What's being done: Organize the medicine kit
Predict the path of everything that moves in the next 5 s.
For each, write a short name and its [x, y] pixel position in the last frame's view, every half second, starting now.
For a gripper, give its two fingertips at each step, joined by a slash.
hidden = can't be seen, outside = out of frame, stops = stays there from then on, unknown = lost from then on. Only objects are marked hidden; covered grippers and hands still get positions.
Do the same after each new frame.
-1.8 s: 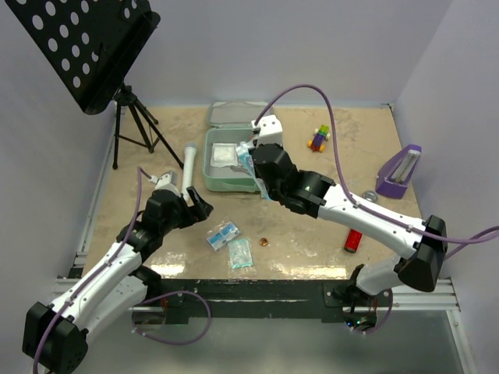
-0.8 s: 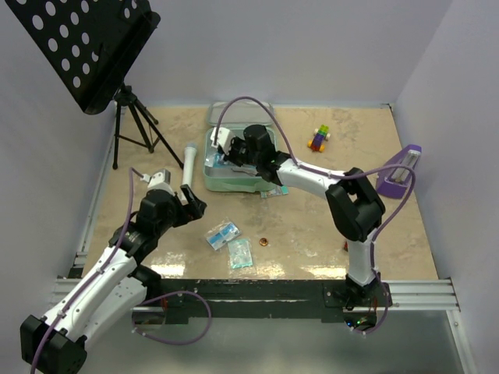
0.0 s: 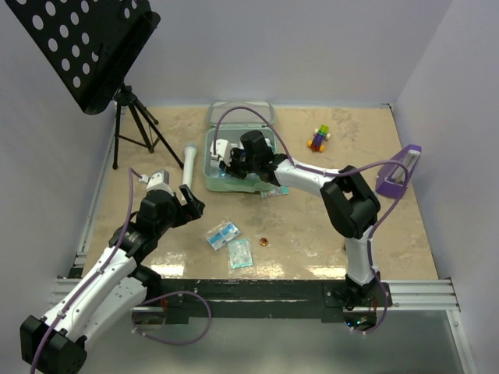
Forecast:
robot's left gripper: [181, 211]/[203, 204] [182, 211]/[203, 204] [182, 211]/[204, 204] [183, 211]/[205, 204] [187, 213]/[207, 205] [187, 212]/[208, 205] [189, 214]/[209, 206] stops
robot's right gripper: [224, 171]/[225, 168] [223, 165]/[229, 152] [230, 159]/[230, 159] [252, 160]/[266, 156] [266, 174]/[279, 177] [281, 181]/[293, 186] [280, 186]/[293, 190] [271, 189]/[284, 190] [272, 187]/[273, 187] [277, 196]/[277, 196] [266, 195]/[280, 195]

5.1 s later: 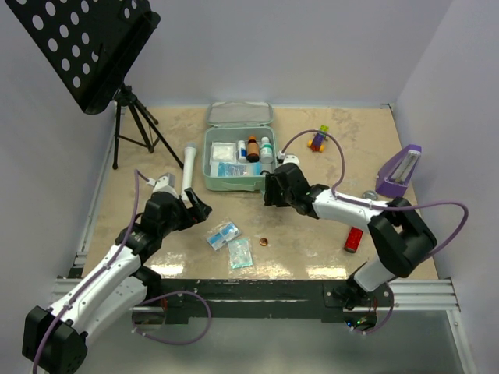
small teal and clear packet: [273, 191] hidden hidden [273, 193] [264, 187] [248, 165] [228, 153] [220, 148] [221, 151] stops
robot's right gripper: [265, 198]/[281, 197] [264, 194]/[279, 193] [265, 191]/[273, 191] [272, 197]/[272, 197] [277, 201]/[277, 201] [265, 171]/[265, 171] [236, 163]/[236, 163] [228, 154]/[228, 153] [226, 159]/[226, 159] [224, 157]/[231, 149] [253, 169]/[268, 165]

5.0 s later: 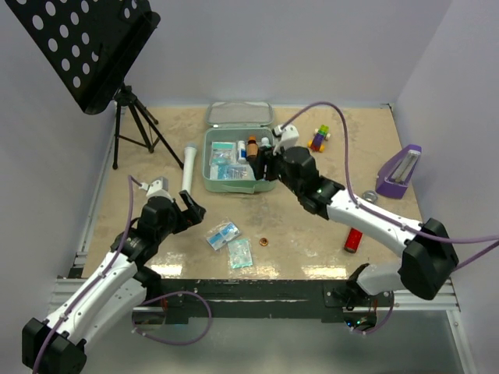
small round copper tin: [264, 242] [264, 242] hidden hidden hidden hidden hidden hidden hidden [234, 161] [234, 161]
robot's right gripper: [251, 163]/[266, 158] [253, 232]/[268, 228] [254, 241]/[267, 238] [256, 241]/[266, 239] [259, 244]/[266, 243] [251, 179]/[259, 178] [240, 149]/[246, 148] [233, 154]/[243, 151] [234, 169]/[247, 165] [233, 229]/[244, 223] [231, 231]/[239, 227]

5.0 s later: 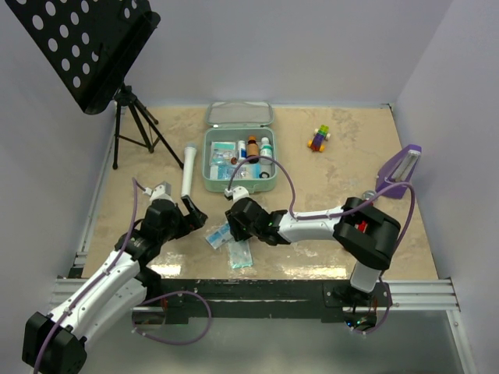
mint green medicine case: [239, 150] [239, 150] [239, 150] [239, 150] [239, 150] [239, 150] [239, 150] [241, 152] [250, 166] [255, 167] [257, 164]
long blue and white packet: [235, 171] [235, 171] [235, 171] [235, 171] [235, 171] [235, 171] [235, 171] [236, 174] [246, 192] [245, 192] [238, 183]
small teal and clear packet: [222, 153] [222, 153] [222, 153] [222, 153] [222, 153] [222, 153] [222, 153] [223, 156] [232, 171] [237, 169] [240, 159]
small round copper tin: [234, 161] [234, 161] [234, 161] [234, 161] [234, 161] [234, 161] [234, 161] [235, 163] [243, 179] [246, 179] [244, 171]
clear bag of blue wipes: [221, 235] [231, 221] [237, 147] [228, 157] [245, 170] [247, 171] [248, 171] [250, 174] [259, 191] [258, 194] [248, 189]
brown medicine bottle: [253, 150] [253, 150] [253, 150] hidden [253, 150] [253, 150] [253, 150] [254, 152] [262, 167] [267, 171] [266, 170]
robot's left gripper: [185, 226]/[205, 216] [185, 226]/[206, 216] [185, 225]/[206, 215] [183, 225]/[205, 215] [184, 224]/[205, 214] [184, 224]/[205, 214] [186, 222]/[207, 213] [189, 216]/[210, 207] [198, 217]/[218, 208] [202, 214]/[221, 205] [207, 203]/[226, 194]
robot's right gripper: [232, 231]/[238, 228] [236, 218]/[236, 218] [248, 143]/[248, 143] [233, 153]/[233, 153] [241, 172]/[241, 172] [244, 176]/[255, 174] [275, 142]/[289, 143] [273, 158]/[280, 158] [284, 180]/[287, 180] [277, 192]/[286, 192] [263, 197]/[273, 197]

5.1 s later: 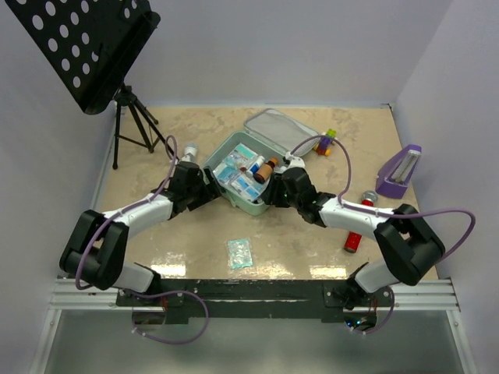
mint green medicine case: [258, 163] [261, 163] [263, 163] [265, 164] [279, 171] [279, 178] stops
small teal and clear packet: [241, 156] [243, 155] [245, 154] [246, 155] [259, 159] [264, 164] [264, 164] [264, 164] hidden hidden hidden
small round copper tin: [243, 169] [244, 168] [244, 168] [245, 168] [251, 171] [254, 175] [254, 175] [254, 175] hidden hidden hidden
colourful toy block car: [325, 143] [329, 146] [331, 146] [333, 149] [356, 172] [362, 180] stops
red microphone: [359, 222] [359, 222] [359, 222] [359, 222] [360, 222] [363, 225] [368, 227] [380, 231] [393, 238] [404, 248] hidden
brown medicine bottle: [266, 170] [265, 171] [265, 172] [265, 173] [268, 182] [269, 191] stops
robot's left gripper: [206, 201]/[225, 191] [200, 191]/[220, 179] [208, 191]/[227, 179] [210, 181]/[224, 177] [217, 169]/[221, 169] [218, 166]/[224, 166] [203, 168]/[222, 166] [183, 183]/[207, 175] [188, 190]/[211, 183] [190, 192]/[213, 185] [191, 192]/[213, 186]
robot's right gripper: [261, 196]/[271, 197] [258, 194]/[271, 193] [275, 164]/[289, 164] [276, 166]/[290, 166] [280, 165]/[293, 165] [279, 166]/[293, 165] [268, 178]/[281, 176] [260, 178]/[272, 176] [247, 156]/[259, 154] [255, 164]/[267, 161] [263, 161]/[275, 159]

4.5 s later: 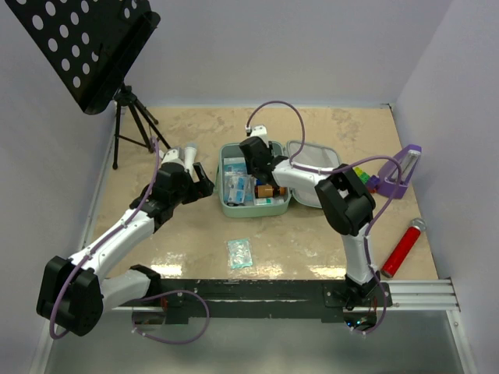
mint green medicine case: [279, 178] [279, 178] [279, 178] [279, 178] [279, 178] [279, 178] [279, 178] [280, 177] [282, 170] [278, 162] [273, 160]
robot's left gripper: [190, 191]/[212, 185] [191, 192]/[213, 186] [189, 194]/[212, 187] [214, 229]/[236, 230] [211, 238]/[232, 237] [212, 212]/[234, 207] [207, 191]/[229, 182] [207, 191]/[230, 184] [204, 200]/[227, 193] [204, 200]/[227, 193] [199, 199]/[223, 193]
robot's right gripper: [255, 164]/[267, 162] [263, 161]/[274, 159] [260, 152]/[273, 150] [269, 183]/[282, 181] [280, 197]/[293, 199] [275, 197]/[291, 207] [278, 202]/[289, 219] [286, 189]/[296, 209] [290, 172]/[304, 190] [299, 154]/[318, 169] [300, 146]/[316, 153]

